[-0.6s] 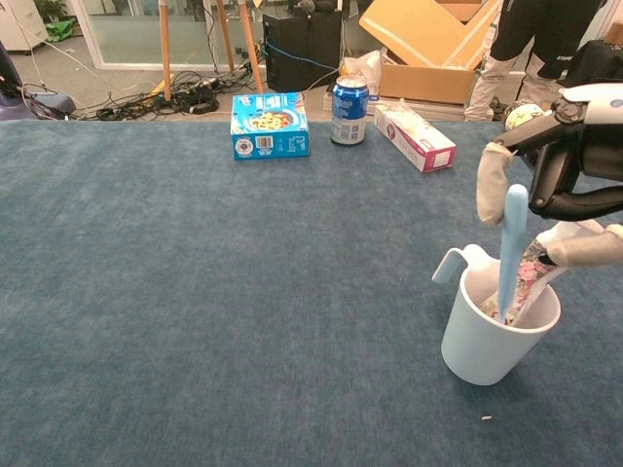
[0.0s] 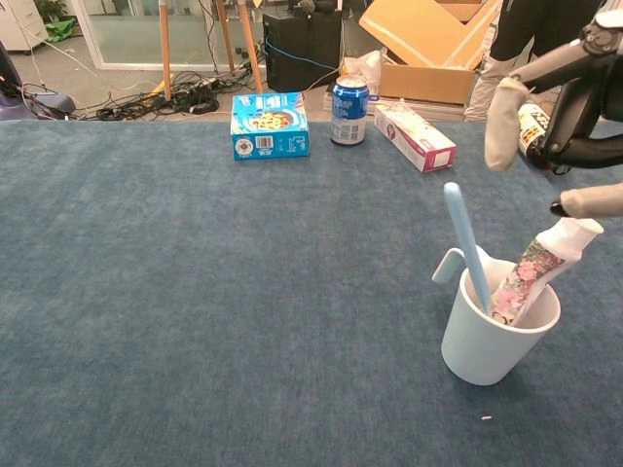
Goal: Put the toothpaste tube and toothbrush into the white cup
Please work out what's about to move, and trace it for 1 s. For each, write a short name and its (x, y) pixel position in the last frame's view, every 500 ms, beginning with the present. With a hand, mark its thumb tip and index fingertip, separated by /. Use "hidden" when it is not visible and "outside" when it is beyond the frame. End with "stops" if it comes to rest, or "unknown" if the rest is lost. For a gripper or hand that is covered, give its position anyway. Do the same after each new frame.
light blue toothbrush: (473, 263) (459, 248) (459, 248)
robot hand: (553, 207)/(497, 165) (588, 178)/(541, 132) (621, 162)/(596, 111)

